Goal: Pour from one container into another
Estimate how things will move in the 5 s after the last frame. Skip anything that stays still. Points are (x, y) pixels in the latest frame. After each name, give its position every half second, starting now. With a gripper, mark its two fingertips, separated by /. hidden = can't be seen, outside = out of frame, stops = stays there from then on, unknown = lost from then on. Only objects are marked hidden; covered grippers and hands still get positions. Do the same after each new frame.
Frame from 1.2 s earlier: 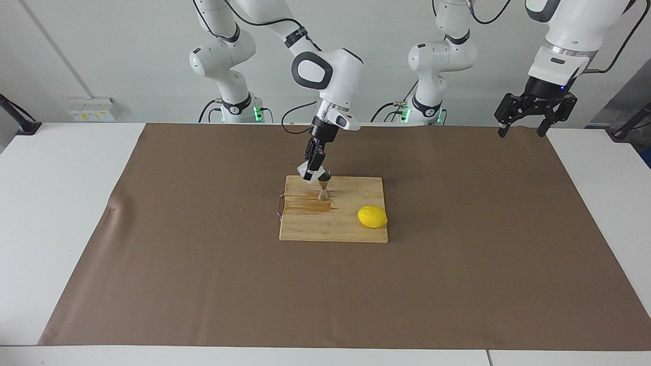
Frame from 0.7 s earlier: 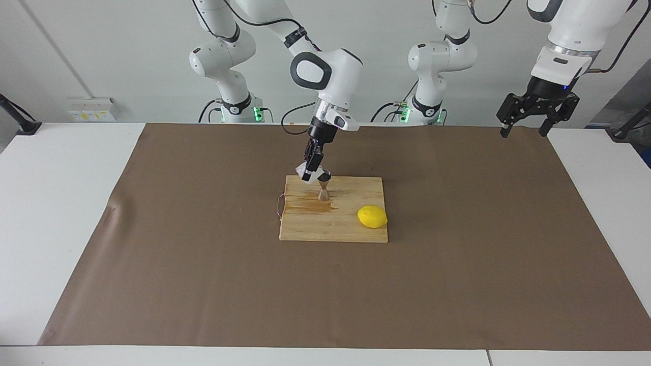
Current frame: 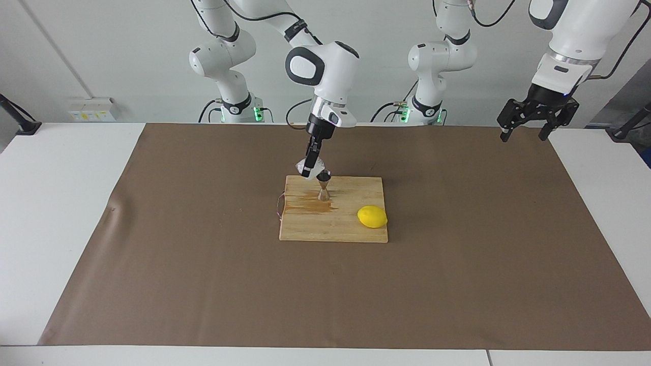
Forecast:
small translucent cup: (310, 169) (304, 165) (286, 171) (252, 187) (234, 197) (226, 204) (223, 207) stops
robot's right gripper: (305, 177)/(306, 170) (299, 175)/(302, 167) (279, 181)/(283, 171) (248, 199)/(253, 186) (233, 211)/(237, 198) (226, 215)/(230, 202) (225, 218)/(229, 205) (220, 222)/(226, 199) (214, 216)/(221, 192) (194, 205)/(204, 180) (183, 189)/(207, 167)

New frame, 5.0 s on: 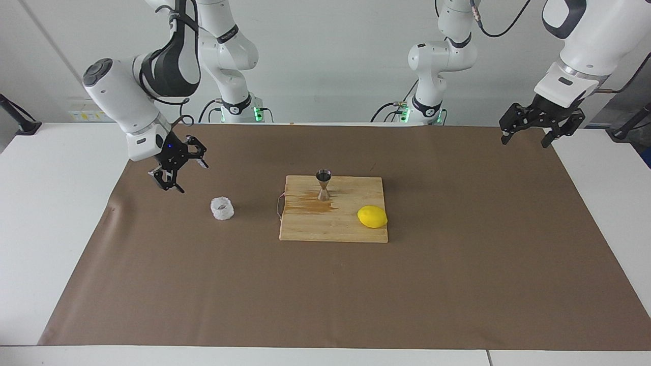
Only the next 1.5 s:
robot's left gripper: (507, 141)/(544, 144) (509, 141)/(546, 144) (512, 142)/(549, 144) (520, 143)/(557, 144)
robot's right gripper: (183, 189)/(207, 167) (170, 168)/(206, 157) (164, 145)/(199, 150) (169, 140)/(203, 145)

